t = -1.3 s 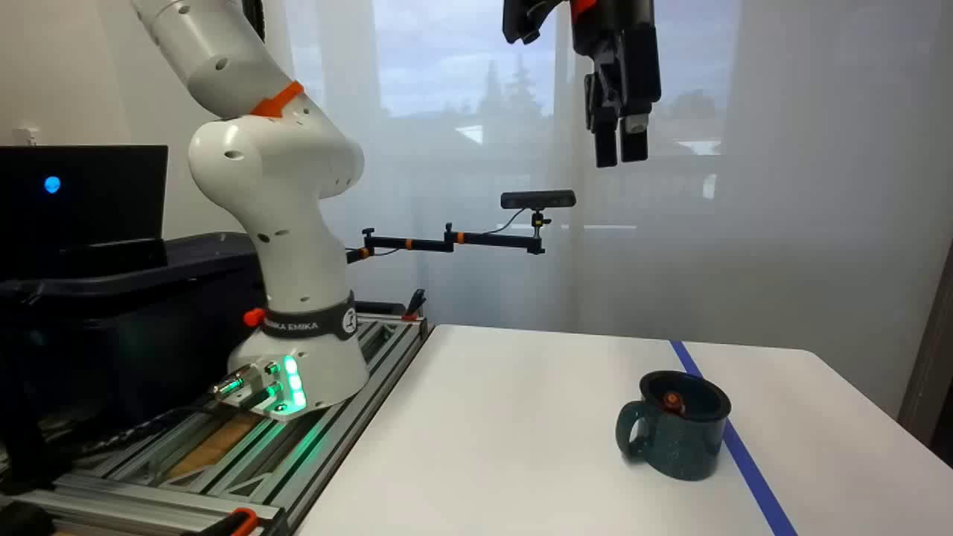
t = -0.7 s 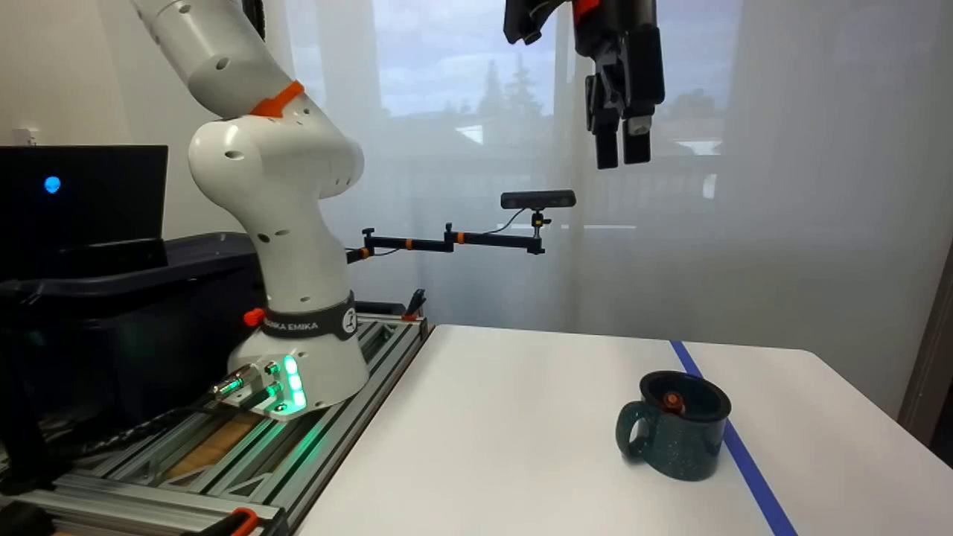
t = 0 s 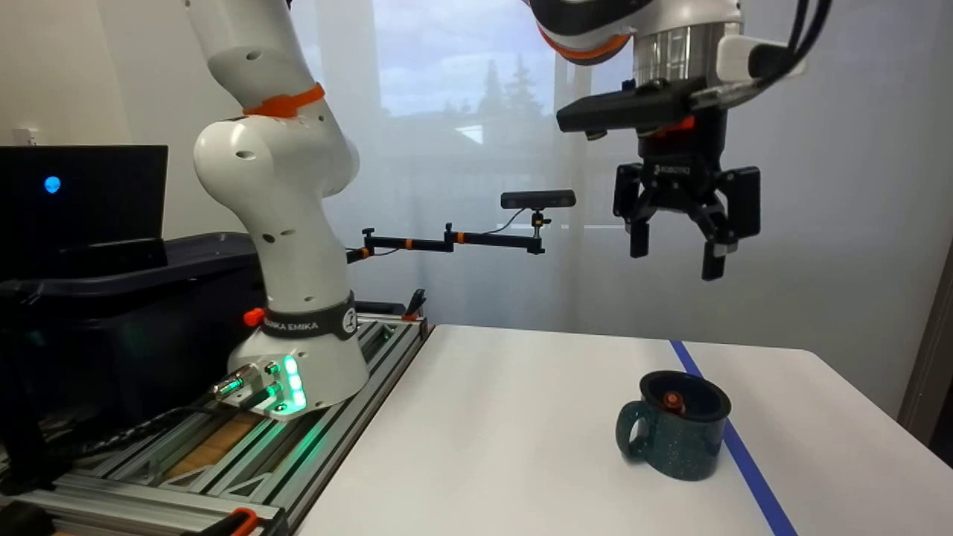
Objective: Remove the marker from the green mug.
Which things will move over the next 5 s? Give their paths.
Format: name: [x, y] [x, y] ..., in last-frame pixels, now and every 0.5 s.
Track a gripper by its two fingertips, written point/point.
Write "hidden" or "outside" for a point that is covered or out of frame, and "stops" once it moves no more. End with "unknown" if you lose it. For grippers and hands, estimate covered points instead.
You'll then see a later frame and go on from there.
gripper: [710, 278]/[641, 258] [717, 324]/[648, 298] [726, 362]/[657, 333] [724, 367]/[656, 337] [717, 369]/[651, 338] [698, 390]/[659, 368] [712, 404]/[675, 384] [711, 403]/[681, 387] [699, 406]/[673, 389] [689, 411]/[662, 393] [685, 419]/[671, 410]

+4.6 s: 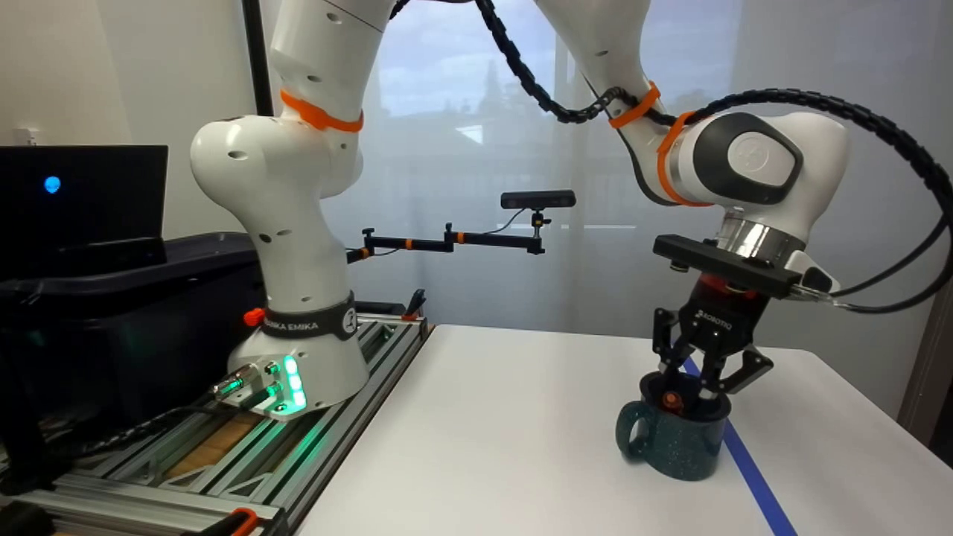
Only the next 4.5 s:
marker with orange cap: [682, 418] [685, 414] [682, 367] [630, 341] [631, 369] [636, 400] [641, 405] stops
gripper: [689, 413]/[663, 396] [688, 417]/[673, 408] [687, 366]/[672, 359] [632, 342]/[618, 337] [638, 374]/[625, 371] [639, 405]/[624, 401] [677, 393]/[628, 384] [694, 352]/[634, 338] [706, 324]/[650, 307] [697, 333]/[649, 313]

